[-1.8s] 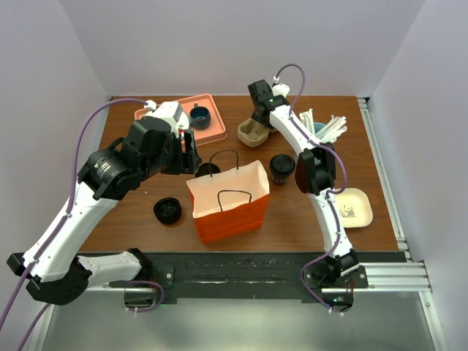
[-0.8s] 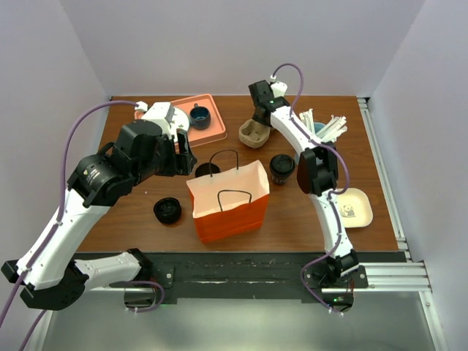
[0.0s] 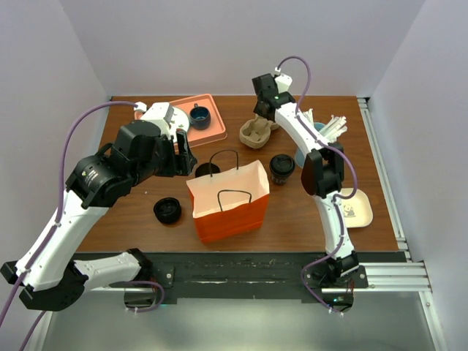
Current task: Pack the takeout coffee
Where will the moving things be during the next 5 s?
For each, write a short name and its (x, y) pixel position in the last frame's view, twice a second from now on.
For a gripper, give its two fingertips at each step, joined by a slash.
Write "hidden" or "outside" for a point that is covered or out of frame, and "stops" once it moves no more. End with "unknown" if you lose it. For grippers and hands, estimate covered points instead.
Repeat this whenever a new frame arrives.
robot's right gripper: (263, 111)/(272, 115) (260, 120)/(269, 123) (260, 121)/(268, 124) (261, 119)/(268, 122) (262, 115)/(269, 118) (263, 121)/(271, 124) (265, 108)/(273, 111) (263, 114)/(274, 118) (262, 119)/(274, 124) stops

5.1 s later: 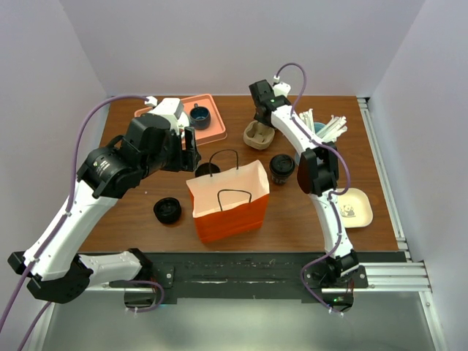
brown pulp cup carrier: (262, 128) (262, 128) (262, 125) (263, 120) (259, 117) (254, 113) (251, 112) (250, 112) (249, 117) stops
robot's left gripper: (177, 154)/(199, 156) (177, 154)/(198, 156) (175, 154)/(197, 156) (176, 154)/(197, 157) (179, 154)/(200, 156) (179, 149)/(200, 150) (182, 125)/(199, 122) (215, 117)/(226, 117) (223, 123)/(233, 123) stops
robot's right gripper: (264, 119)/(273, 123) (263, 120)/(272, 124) (264, 119)/(271, 122) (265, 110)/(272, 113) (260, 122)/(267, 124) (255, 102)/(261, 105) (250, 105)/(256, 107) (251, 107)/(257, 110) (250, 111)/(256, 115) stops

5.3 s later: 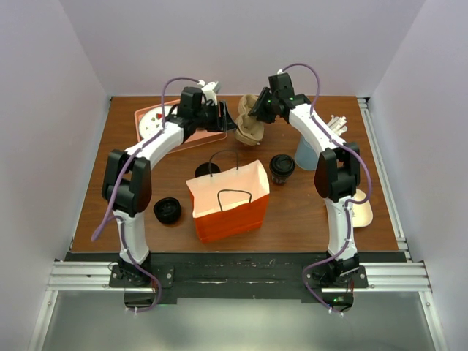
brown pulp cup carrier: (250, 119) (252, 117) (254, 117) (257, 117) (255, 127) (256, 129) (253, 128) stops
robot's left gripper: (226, 126)/(235, 126) (227, 127)/(236, 127) (229, 128)/(239, 129) (234, 128)/(243, 128) (236, 133)/(244, 132) (239, 130)/(247, 130) (238, 131)/(247, 130) (230, 122)/(240, 121) (214, 111)/(226, 109) (211, 117)/(223, 115) (210, 117)/(223, 115)
robot's right gripper: (250, 114)/(256, 117) (252, 113)/(258, 116) (254, 113)/(260, 116) (257, 113)/(263, 116) (253, 121)/(260, 124) (246, 117)/(259, 121) (252, 121)/(262, 121) (251, 129)/(260, 126) (244, 142)/(250, 135) (247, 141)/(251, 133) (248, 146)/(252, 139)

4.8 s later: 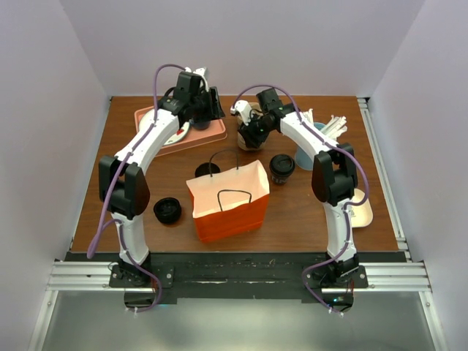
robot's right gripper: (248, 146)/(252, 138) (249, 145)/(251, 140) (249, 145)/(251, 140) (249, 142)/(249, 142) (248, 144)/(251, 139) (249, 145)/(251, 141) (249, 141)/(249, 141) (250, 118)/(255, 114) (251, 118)/(262, 116) (248, 122)/(259, 122) (250, 121)/(259, 121)

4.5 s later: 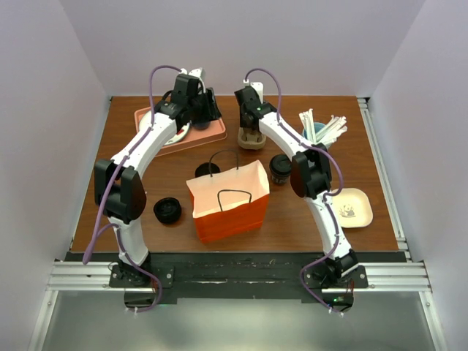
brown pulp cup carrier: (252, 126) (252, 118) (252, 110) (256, 108) (257, 114) (252, 118) (250, 116) (251, 113) (252, 114) (250, 123) (249, 130)
robot's left gripper: (208, 117)/(219, 115) (208, 117)/(219, 115) (205, 121)/(216, 119) (203, 121)/(214, 119) (204, 120)/(215, 117) (211, 118)/(221, 116) (223, 116)/(232, 113) (227, 108)/(235, 106) (229, 110)/(236, 107) stops
robot's right gripper: (249, 122)/(260, 122) (250, 121)/(258, 121) (250, 118)/(257, 116) (254, 98)/(261, 98) (257, 107)/(264, 107) (251, 119)/(257, 119) (250, 108)/(256, 109) (250, 108)/(256, 109) (251, 109)/(257, 110) (252, 112)/(258, 113) (252, 108)/(256, 108)

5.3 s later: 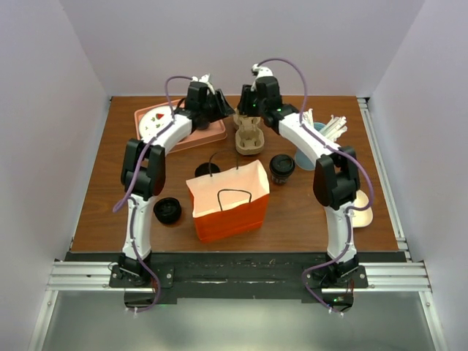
robot's left gripper: (225, 114)/(233, 111) (215, 122)/(223, 119) (196, 121)/(202, 116) (195, 120)/(202, 115) (195, 119)/(202, 114) (195, 118)/(202, 114) (197, 109)/(204, 105) (198, 108)/(205, 103) stops
robot's right gripper: (238, 107)/(247, 107) (240, 129)/(253, 128) (242, 122)/(256, 120) (239, 126)/(252, 124) (240, 125)/(252, 124) (241, 123)/(252, 122) (242, 122)/(252, 122) (242, 122)/(254, 121) (242, 121)/(256, 121) (245, 121)/(255, 121) (246, 123)/(255, 123)

